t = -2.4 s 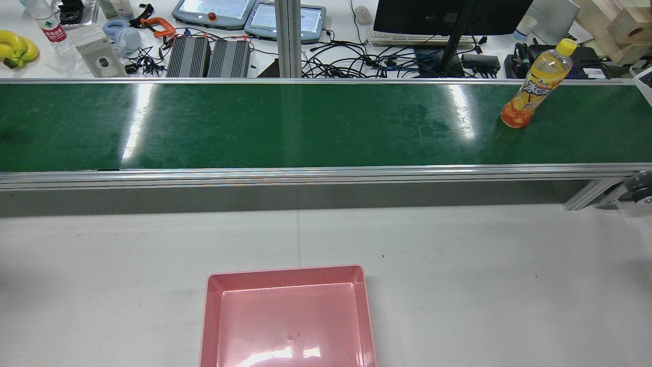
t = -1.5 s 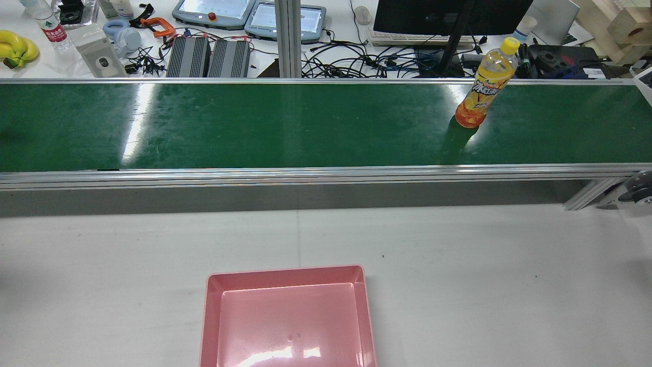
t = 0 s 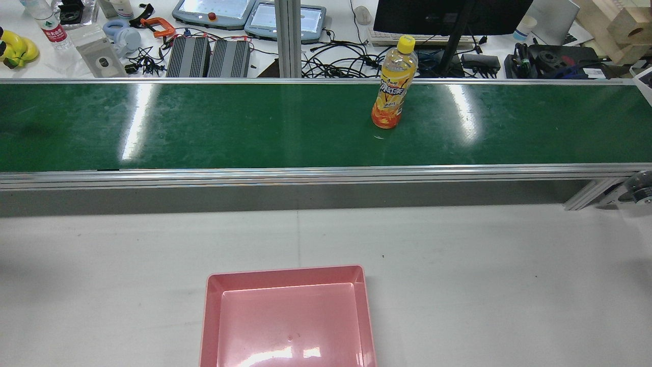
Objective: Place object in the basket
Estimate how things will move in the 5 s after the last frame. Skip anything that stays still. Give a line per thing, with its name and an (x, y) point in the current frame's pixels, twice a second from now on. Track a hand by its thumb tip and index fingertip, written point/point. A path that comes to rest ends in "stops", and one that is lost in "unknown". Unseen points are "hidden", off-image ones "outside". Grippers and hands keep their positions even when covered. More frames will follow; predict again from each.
yellow-capped drink bottle: (394, 85) (362, 84) (331, 84) (299, 84) (266, 84) (235, 84) (203, 83) (170, 83) (137, 82) (104, 82) (73, 83)
black and white robot hand: outside outside outside outside outside (27, 84)/(33, 3) (27, 86)/(33, 3) (28, 88)/(34, 3) (41, 96)/(50, 10) (55, 103)/(69, 20) (58, 89)/(69, 47)

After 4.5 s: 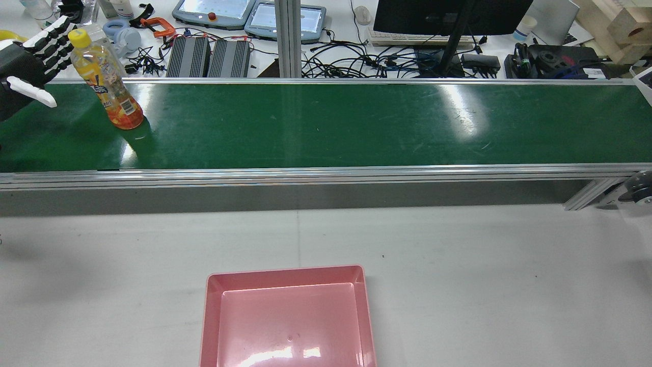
yellow-capped drink bottle: (106, 82) (74, 83) (46, 83) (51, 81) (86, 87) (153, 144) (199, 206) (232, 267) (250, 305) (252, 329) (245, 340)
black and white robot hand: (55, 104)/(69, 18) (58, 90)/(69, 46) (58, 75)/(67, 66) (61, 70)/(72, 62) (96, 78)/(107, 67) (160, 139)/(172, 125) (207, 209)/(220, 192) (241, 282)/(256, 268) (261, 332)/(278, 315) (238, 357)/(310, 292) (214, 366)/(331, 259)

